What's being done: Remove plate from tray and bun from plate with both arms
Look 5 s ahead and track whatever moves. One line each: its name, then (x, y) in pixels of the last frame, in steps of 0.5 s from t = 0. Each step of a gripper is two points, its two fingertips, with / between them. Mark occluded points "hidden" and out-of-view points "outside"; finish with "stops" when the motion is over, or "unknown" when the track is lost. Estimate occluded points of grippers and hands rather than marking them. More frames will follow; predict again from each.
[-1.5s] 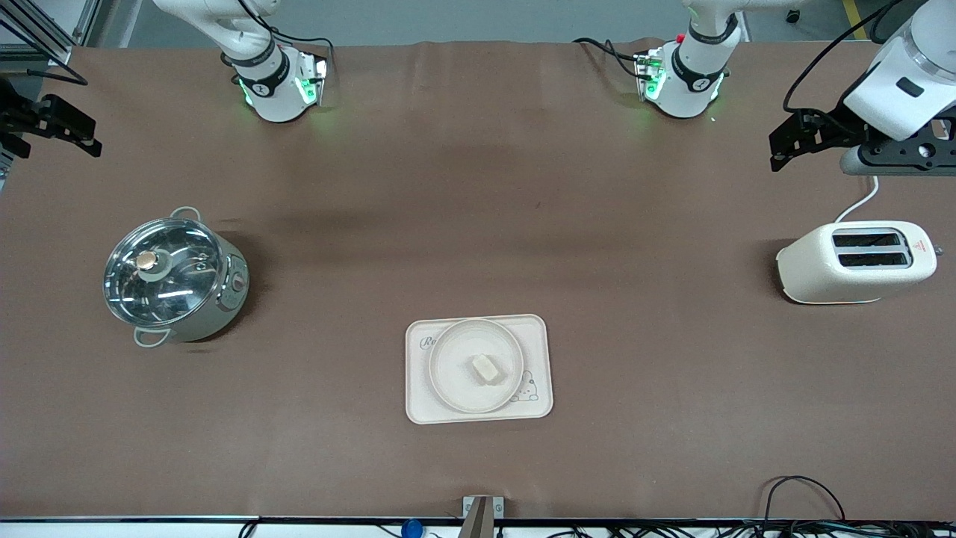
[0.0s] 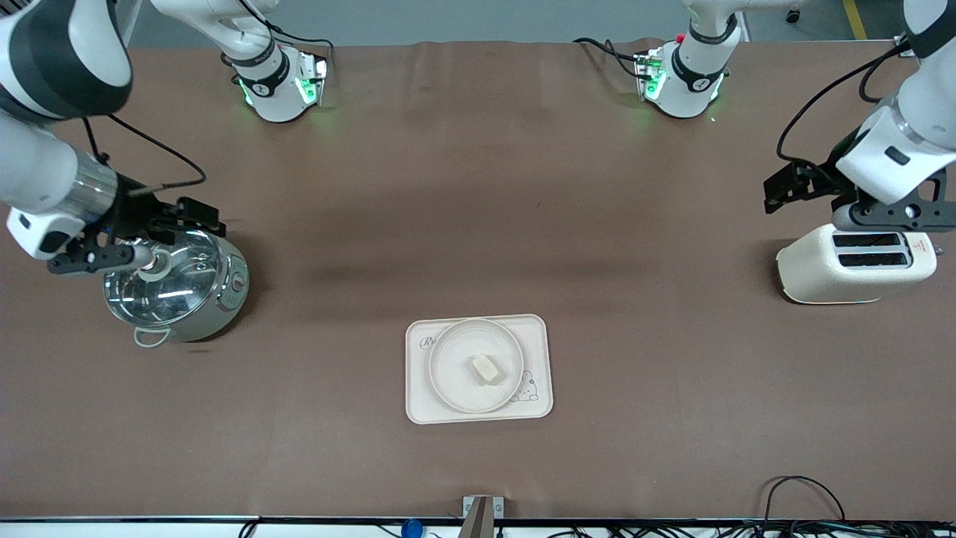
round cream plate: (476, 365) (476, 365) (476, 365) (476, 365) (476, 365) (476, 365) (476, 365) (476, 365) (481, 361) (488, 354) (490, 340)
small white bun: (485, 368) (485, 368) (485, 368) (485, 368) (485, 368) (485, 368) (485, 368) (485, 368) (494, 367) (507, 366) (515, 355)
robot's left gripper: (768, 208)/(830, 209) (760, 244)/(818, 244) (753, 270)/(807, 269) (754, 278)/(807, 277) (756, 280)/(809, 279) (757, 281)/(810, 279) (758, 281)/(811, 279) (751, 281)/(803, 280) (706, 295)/(755, 291) (662, 303)/(708, 292) (639, 299)/(681, 284)
robot's right gripper: (173, 238)/(221, 231) (244, 272)/(287, 271) (326, 303)/(367, 308) (389, 335)/(426, 341) (397, 359)/(433, 365) (405, 373)/(441, 375) (414, 382)/(444, 381) (426, 386)/(443, 385) (432, 388)/(435, 388) (436, 386)/(437, 386) (444, 345)/(445, 345)

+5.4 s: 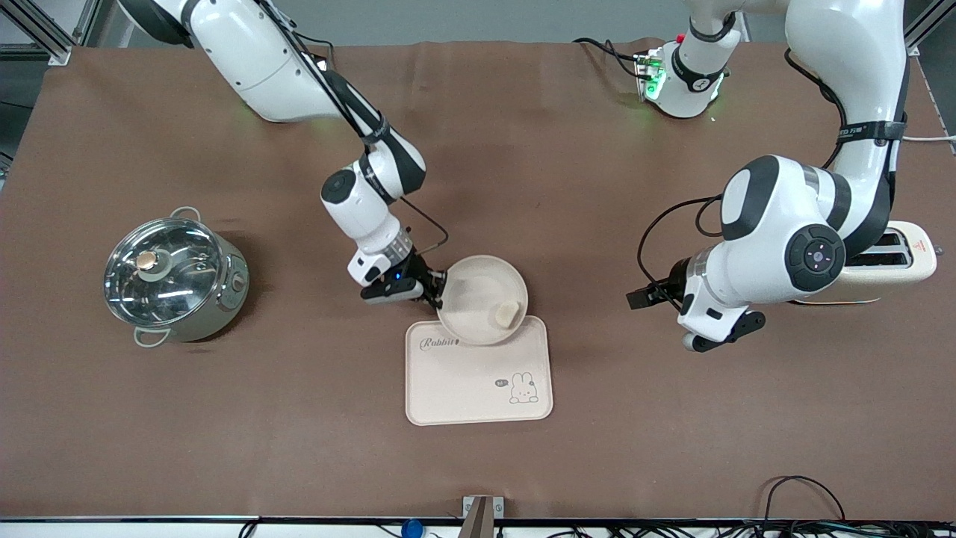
round cream plate: (482, 300) (472, 263) stops
small white bun: (506, 314) (496, 275) (494, 271) (493, 269) hidden hidden hidden hidden hidden (681, 325) (682, 331)
robot's left gripper: (632, 298)/(674, 282) (598, 287)/(638, 268) (552, 292)/(586, 267) (489, 283)/(515, 253) (483, 278)/(504, 252) (484, 277)/(501, 256) (490, 271)/(495, 265) (492, 274)/(495, 270) (604, 301)/(607, 298) (680, 327)/(682, 324) (679, 337)/(687, 328)
robot's right gripper: (438, 309)/(439, 309) (429, 271)/(430, 271) (422, 266)/(434, 263) (406, 275)/(441, 270) (332, 301)/(372, 297) (186, 303)/(233, 297) (61, 243)/(112, 241) (35, 216)/(92, 215) (28, 206)/(87, 205) (32, 187)/(94, 186) (55, 195)/(115, 192)

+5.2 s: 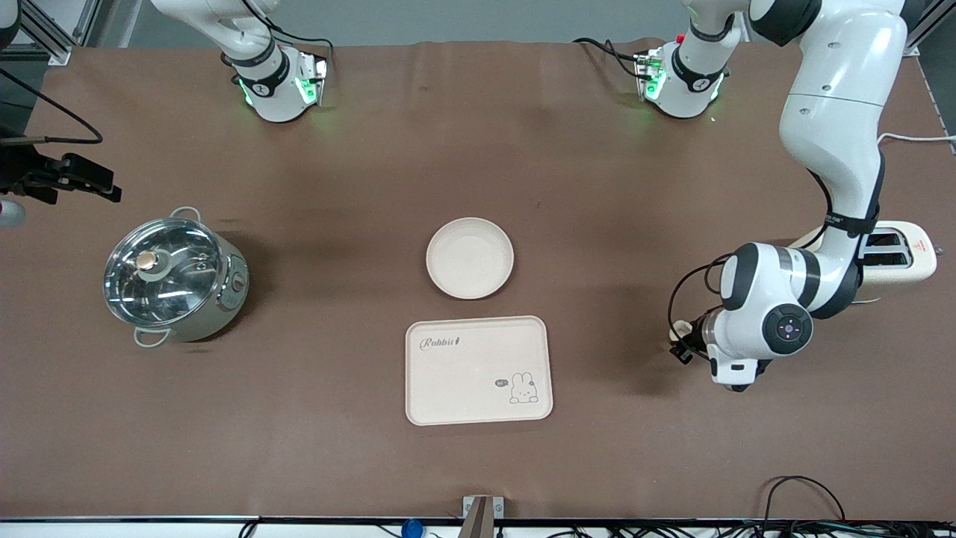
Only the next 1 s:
robot's left gripper: (676, 346)/(693, 327) (700, 341)/(738, 316) (765, 285)/(819, 271)
robot's right gripper: (57, 198)/(117, 196) (55, 194)/(115, 193) (31, 187)/(91, 189)

